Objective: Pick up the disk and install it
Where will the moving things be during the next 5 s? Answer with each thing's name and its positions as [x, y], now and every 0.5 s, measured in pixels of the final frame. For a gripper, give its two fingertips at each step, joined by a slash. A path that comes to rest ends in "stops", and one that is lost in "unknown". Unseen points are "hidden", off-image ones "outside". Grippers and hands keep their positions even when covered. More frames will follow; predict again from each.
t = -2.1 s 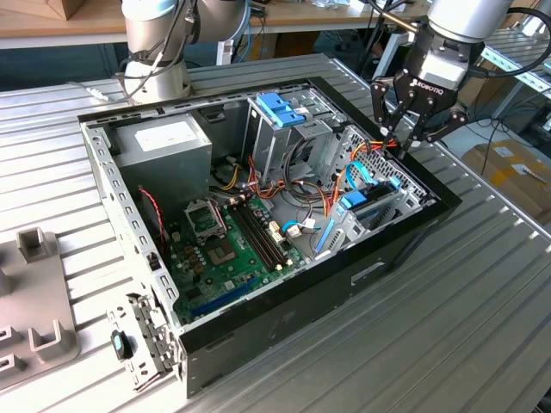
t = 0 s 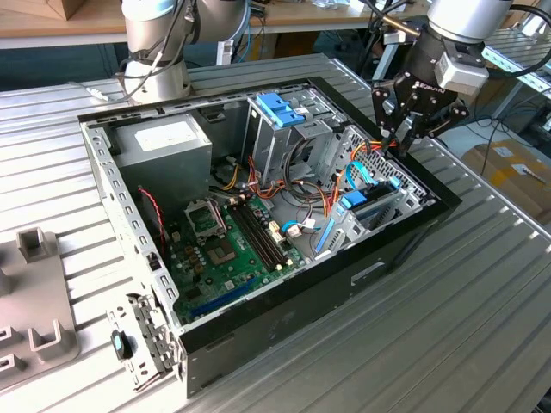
gripper: [386, 146]/[402, 149] [386, 146]/[402, 149] [386, 146]/[402, 149] [386, 146]/[402, 149] [387, 146]/[403, 149] [390, 145]/[406, 147] [394, 143]/[410, 145] stops

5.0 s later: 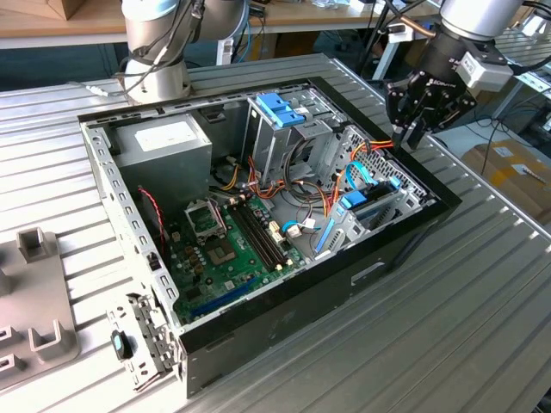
gripper: [396, 140]/[411, 141] [392, 138]/[407, 139] [391, 137]/[406, 139] [392, 137]/[405, 138] [395, 138]/[402, 138] stops

